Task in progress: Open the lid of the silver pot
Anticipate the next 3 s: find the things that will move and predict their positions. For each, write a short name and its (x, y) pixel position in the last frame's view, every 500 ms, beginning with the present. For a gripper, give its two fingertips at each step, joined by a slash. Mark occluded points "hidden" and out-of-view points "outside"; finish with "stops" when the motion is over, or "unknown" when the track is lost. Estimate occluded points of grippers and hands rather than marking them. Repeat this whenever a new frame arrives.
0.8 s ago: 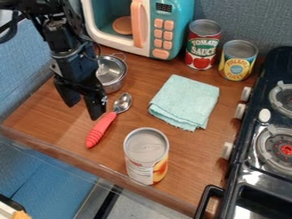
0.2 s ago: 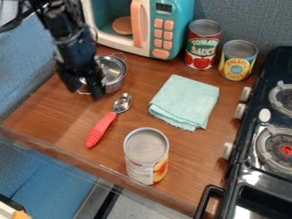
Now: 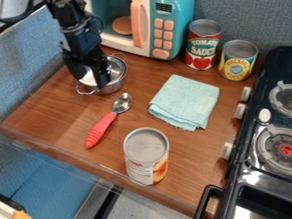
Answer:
silver pot lid: (101, 71) (101, 71) (101, 71) (96, 63) (76, 62) (57, 89) (49, 121)
black robot gripper: (80, 78)/(102, 87) (86, 66)/(109, 75) (92, 70)/(104, 74) (91, 64)/(97, 66) (72, 62)/(78, 64) (52, 89)/(58, 91) (45, 122)/(51, 124)

